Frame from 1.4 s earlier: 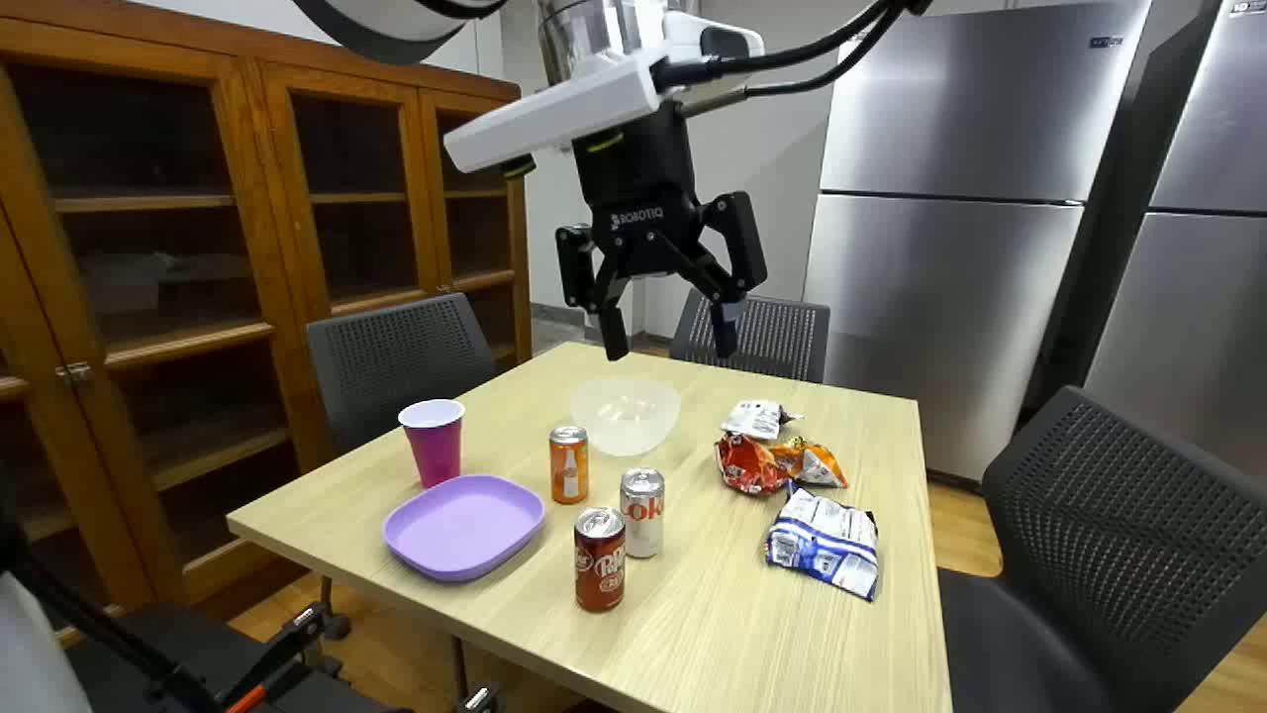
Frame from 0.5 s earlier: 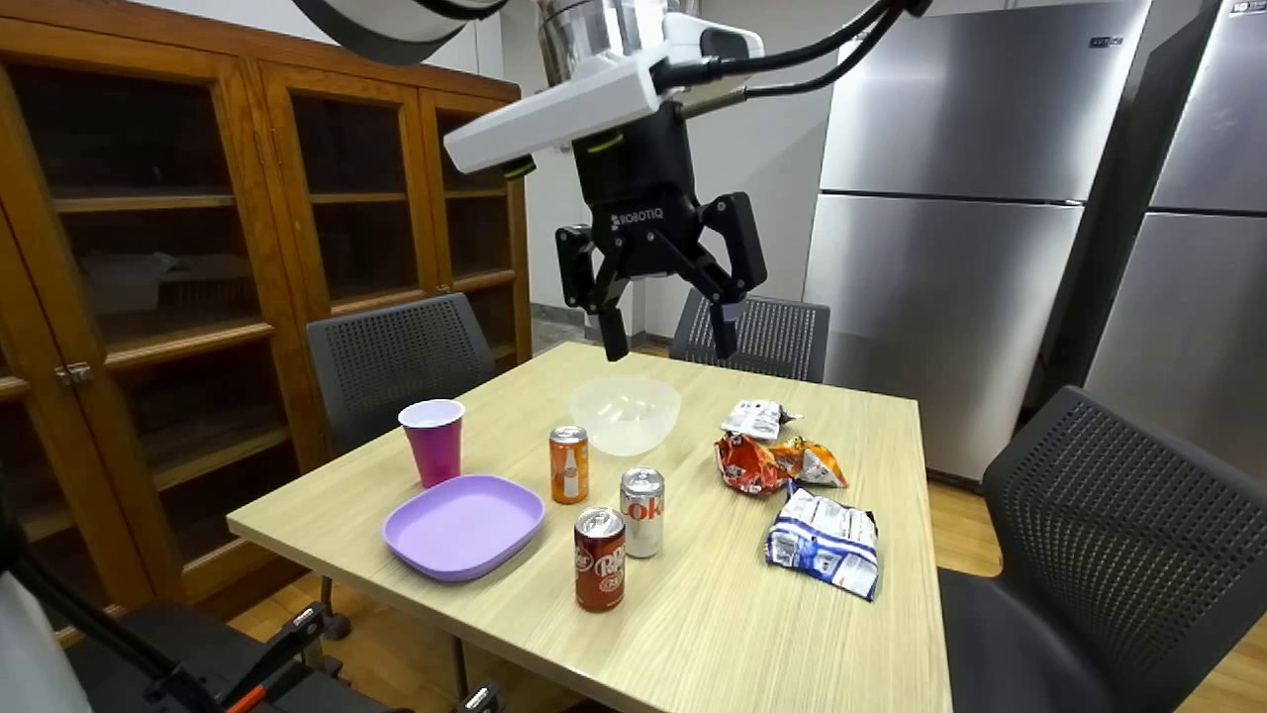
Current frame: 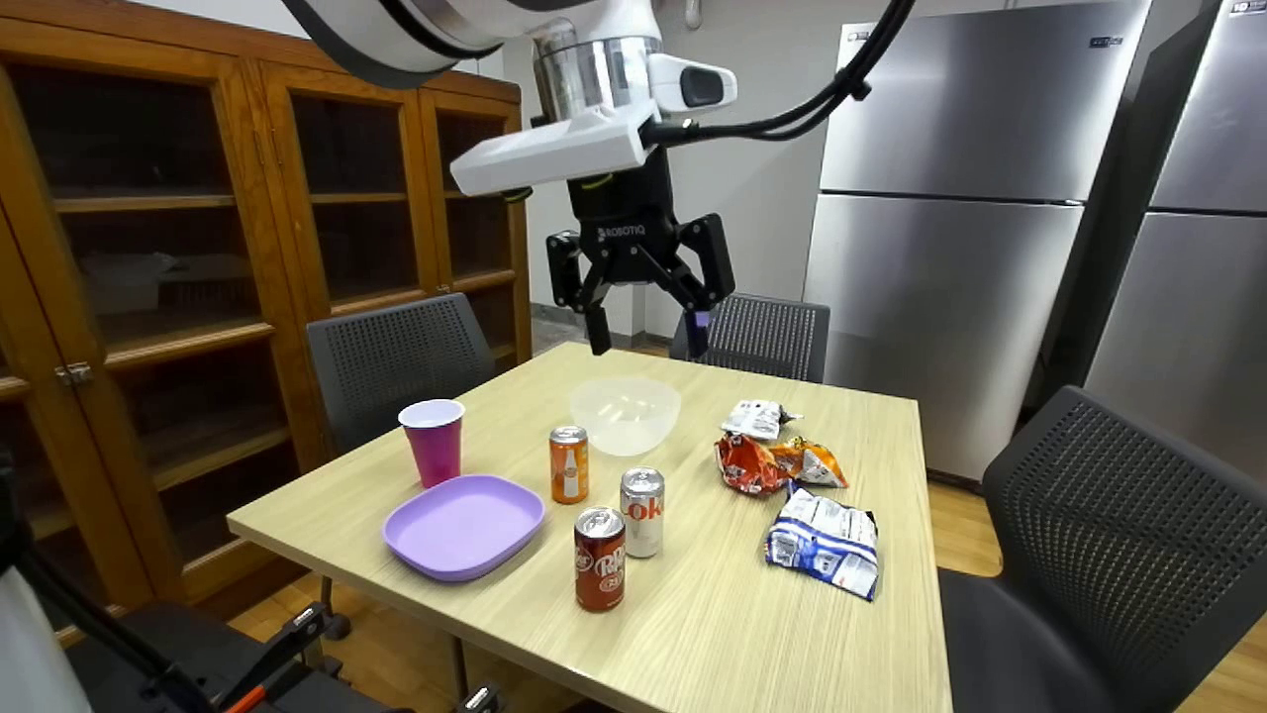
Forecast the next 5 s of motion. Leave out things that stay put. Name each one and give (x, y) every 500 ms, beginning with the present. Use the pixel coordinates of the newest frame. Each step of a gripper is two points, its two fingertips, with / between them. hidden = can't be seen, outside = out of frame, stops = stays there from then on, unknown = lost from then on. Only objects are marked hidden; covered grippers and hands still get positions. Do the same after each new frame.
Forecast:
gripper: (700, 355)/(607, 354) (688, 358)/(604, 357) (668, 363)/(591, 364) (635, 371)/(564, 372) (620, 383)/(551, 383) (621, 384)/(552, 384) (607, 385)/(542, 385) (582, 396)/(522, 392) (579, 415)/(525, 409) (590, 429)/(539, 423) (589, 442)/(540, 435)

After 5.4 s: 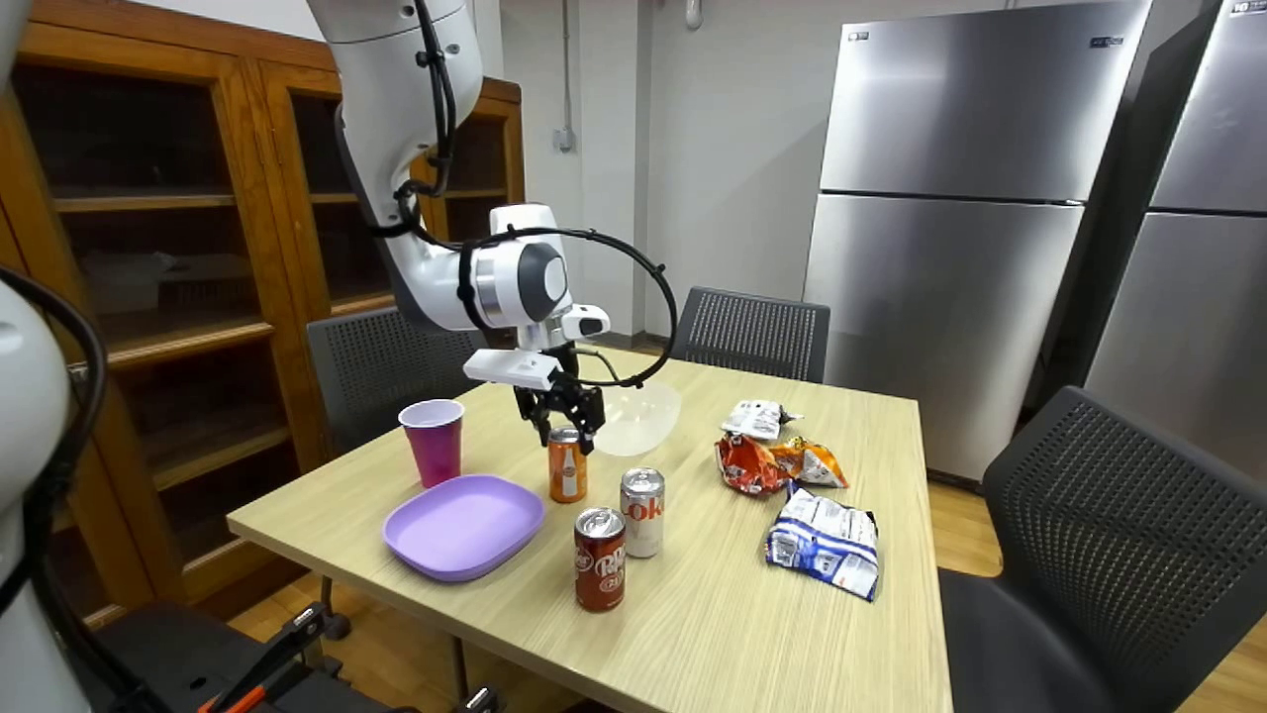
orange soda can: (568, 465) (560, 453) (548, 440) (516, 430) (475, 440) (447, 458) (439, 469) (435, 480) (430, 488) stops
gripper: (587, 450)/(547, 443) (584, 450)/(552, 445) (569, 427)/(537, 423) (535, 415)/(502, 413) (494, 424)/(462, 421) (467, 443)/(437, 439) (461, 454)/(431, 448) (455, 466)/(426, 460) (449, 474)/(421, 467) (450, 477)/(417, 469) (459, 461)/(416, 452)

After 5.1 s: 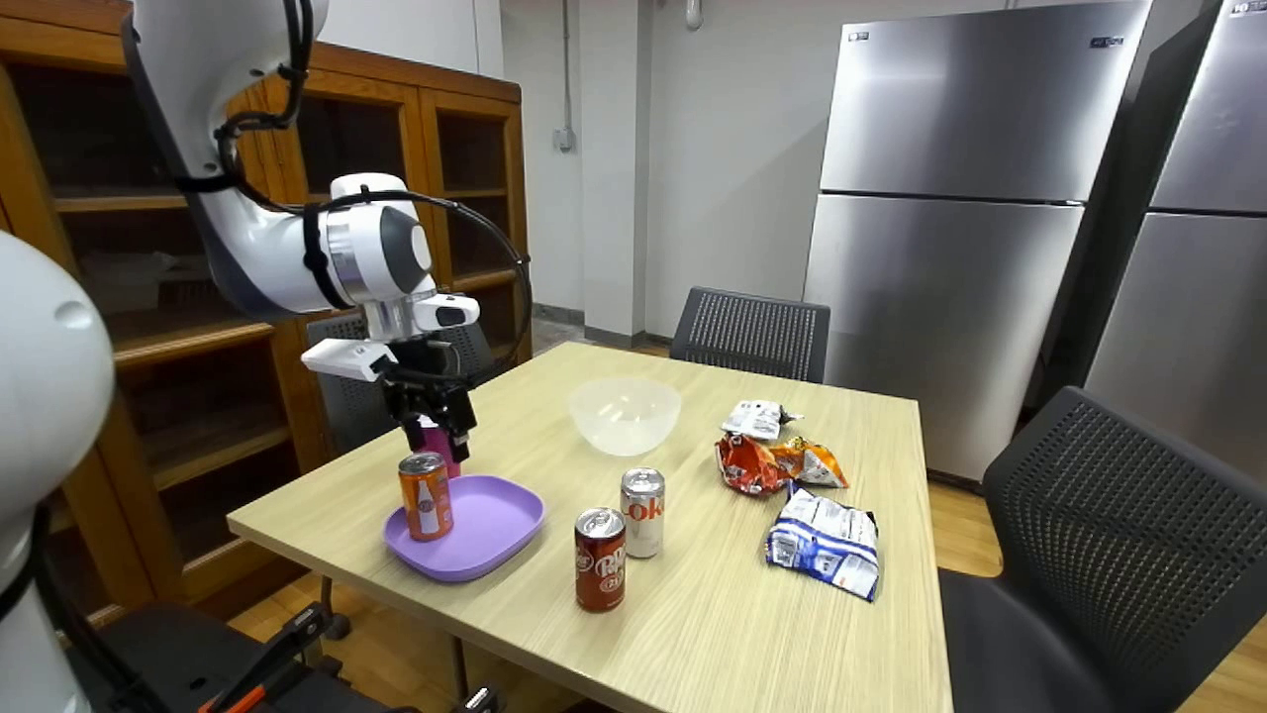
gripper: (461, 457)/(418, 447) (495, 426)/(451, 417) (558, 418)/(508, 410) (584, 422)/(528, 416) (590, 424)/(531, 419) (620, 444)/(558, 437) (639, 479)/(579, 466) (654, 499)/(597, 478) (667, 504)/(611, 482) (668, 509)/(623, 491) (663, 508)/(627, 493)

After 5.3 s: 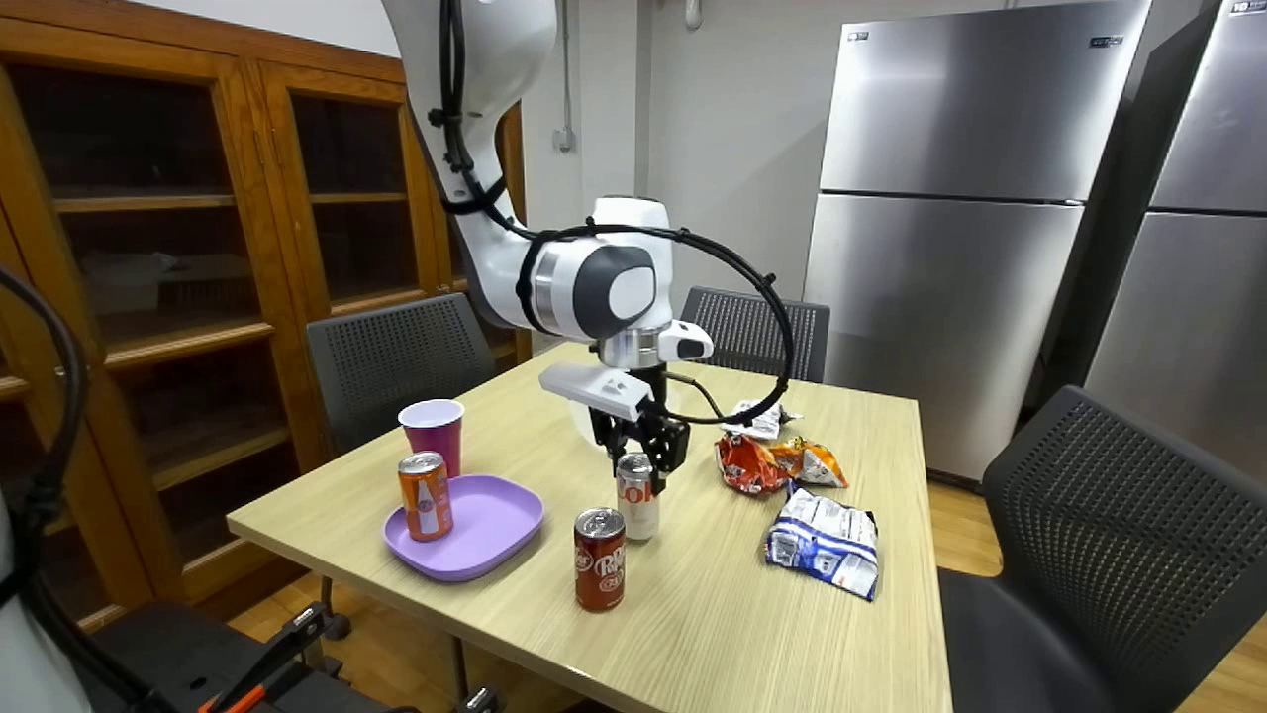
silver Diet Coke can: (637, 497) (602, 470) (542, 453) (501, 453) (484, 462) (481, 479) (481, 485) stops
gripper: (657, 491)/(621, 477) (623, 464)/(586, 453) (559, 442)/(522, 434) (519, 440)/(479, 434) (504, 451)/(465, 445) (501, 467)/(462, 461) (502, 473)/(462, 466) (515, 462)/(456, 453) (528, 438)/(469, 430) (569, 419)/(510, 410) (631, 402)/(573, 393)

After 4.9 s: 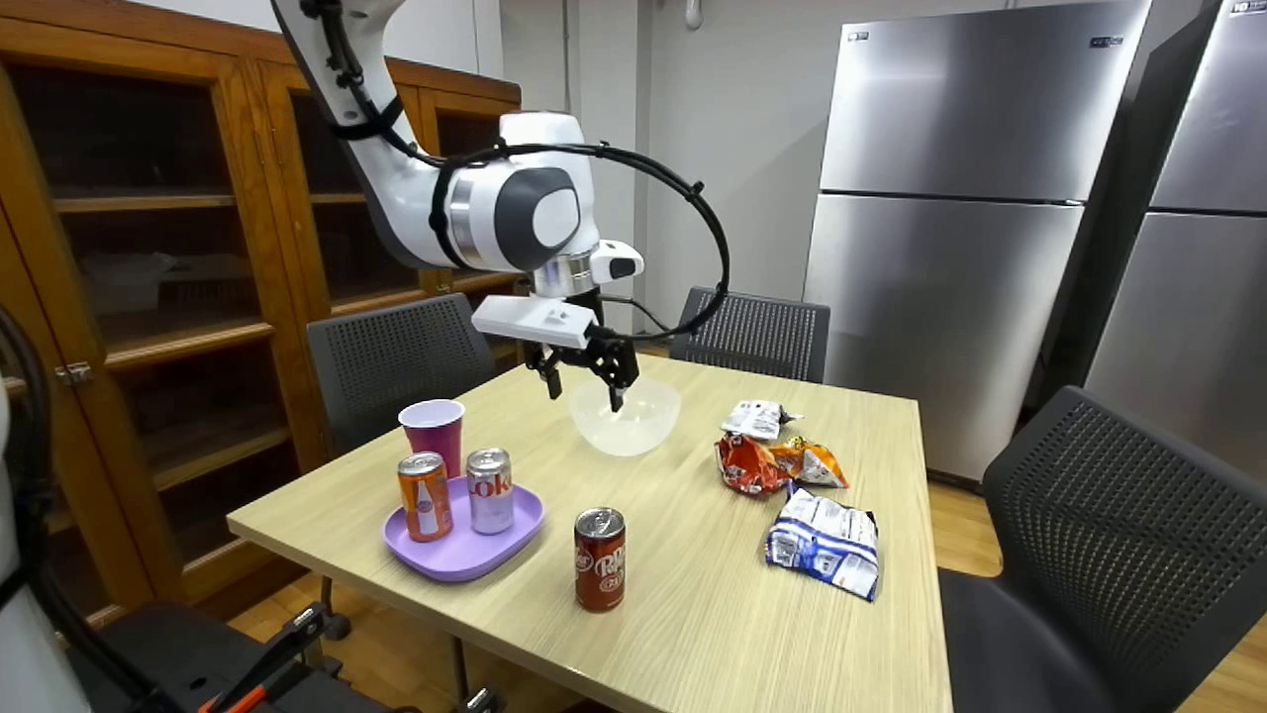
gripper: (615, 406)/(557, 397) (662, 399)/(604, 389) (687, 403)/(628, 392) (697, 409)/(638, 397) (698, 410)/(639, 398) (701, 407)/(642, 396) (710, 408)/(653, 397) (737, 406)/(680, 395) (752, 405)/(697, 394) (764, 407)/(713, 395) (769, 409)/(722, 395)

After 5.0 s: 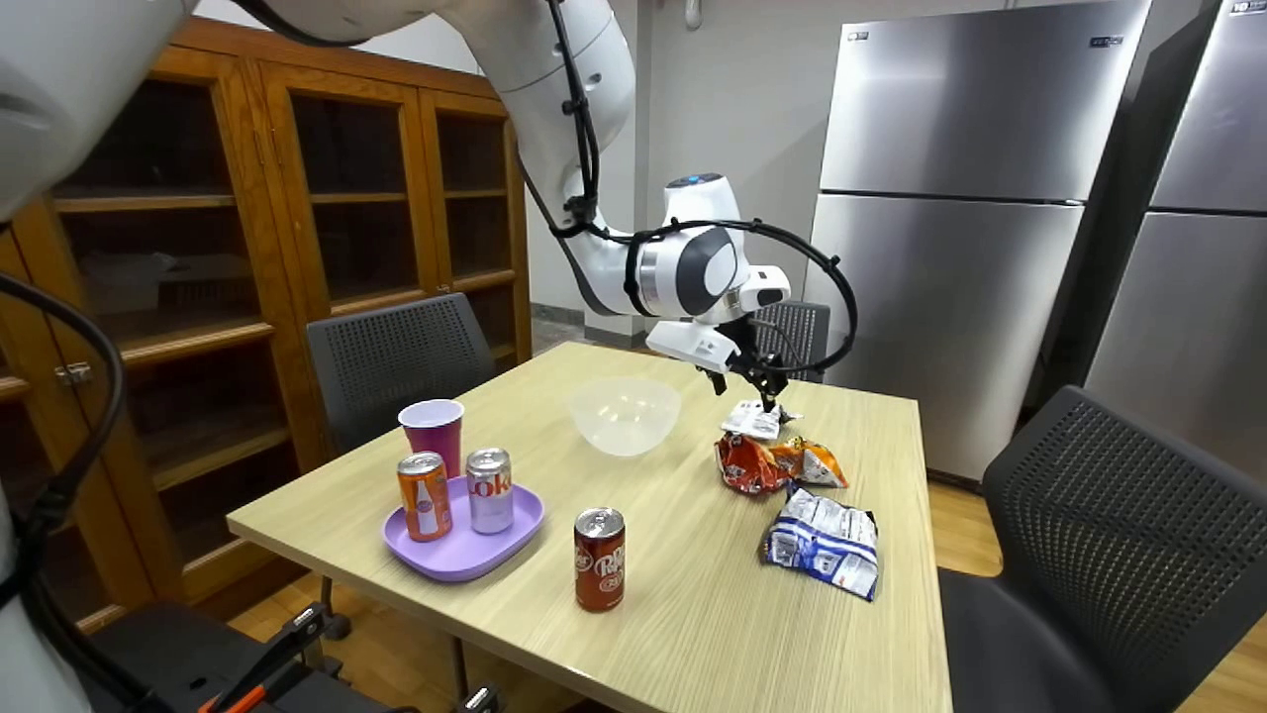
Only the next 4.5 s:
gripper: (769, 409)/(722, 395) (770, 411)/(723, 397) (773, 409)/(726, 396) (775, 414)/(731, 400) (777, 420)/(736, 404) (778, 427)/(739, 409) (777, 433)/(743, 412) (782, 441)/(750, 419) (782, 442)/(752, 419) (775, 439)/(763, 428)

